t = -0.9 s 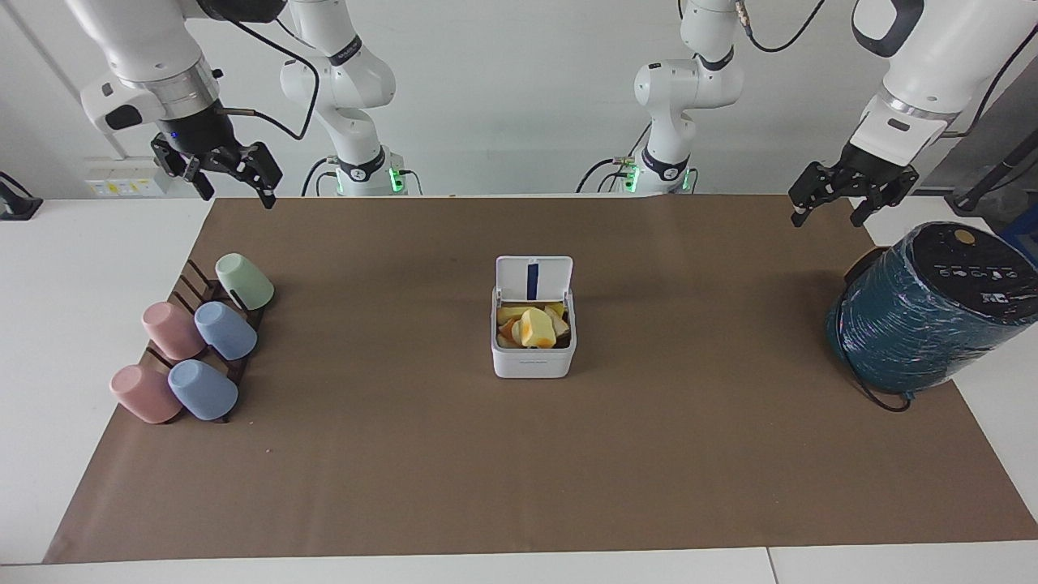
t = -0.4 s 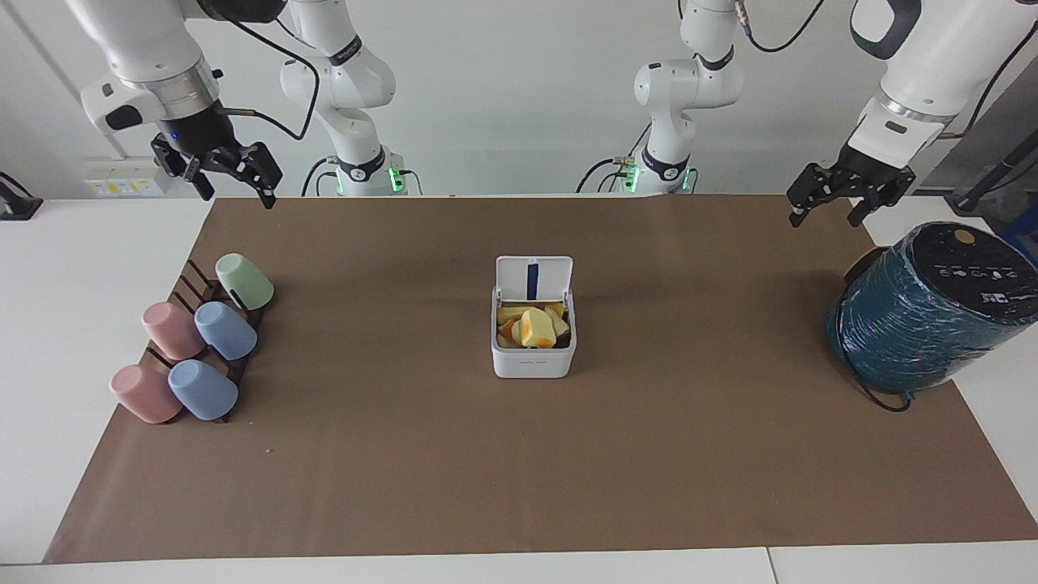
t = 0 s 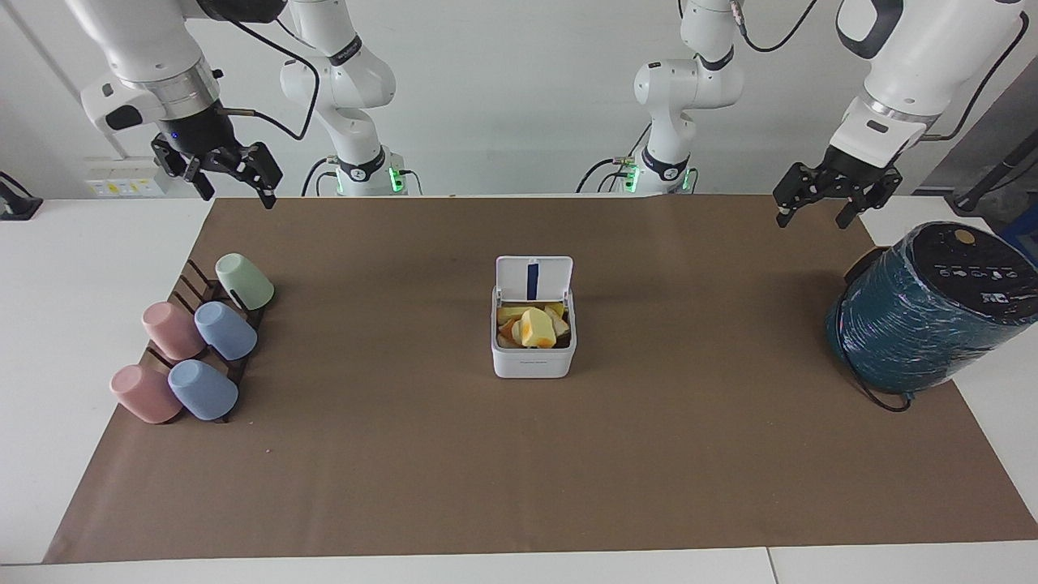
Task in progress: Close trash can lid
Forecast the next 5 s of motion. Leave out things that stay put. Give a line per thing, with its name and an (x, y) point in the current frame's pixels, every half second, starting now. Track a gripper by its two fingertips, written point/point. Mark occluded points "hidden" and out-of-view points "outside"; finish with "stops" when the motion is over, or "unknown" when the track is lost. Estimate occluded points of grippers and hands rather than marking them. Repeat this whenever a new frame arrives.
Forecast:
white trash can lid: (534, 279) (534, 279) (534, 279) (534, 279) (534, 282) (534, 294) (534, 312) stops
robot's left gripper: (783, 224)/(839, 224) (697, 233)/(753, 238) (605, 228)/(658, 236) (558, 235)/(579, 237) (542, 256)/(543, 256) (538, 289)/(538, 289) (537, 325)/(537, 325) (531, 339)/(532, 339) (533, 333)/(534, 333) (577, 294)/(577, 294) (644, 286)/(658, 286)

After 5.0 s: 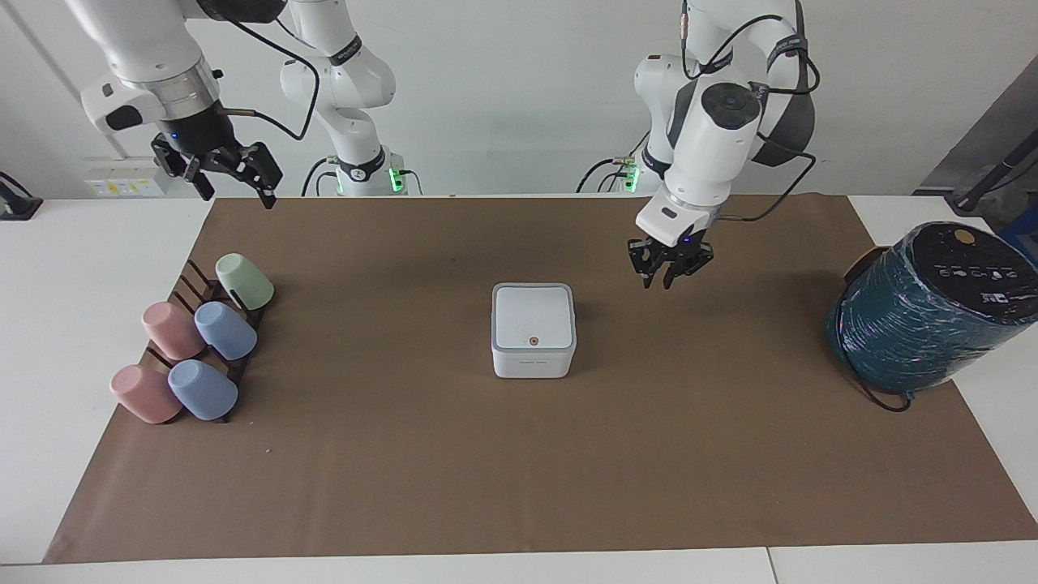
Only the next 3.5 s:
robot's left gripper: (649, 286)/(666, 286) (734, 269)/(787, 271) (809, 236)/(866, 235) (829, 216)/(887, 214) (822, 210)/(880, 209) (818, 209)/(876, 209) (810, 203)/(868, 204) (809, 199)/(865, 200)

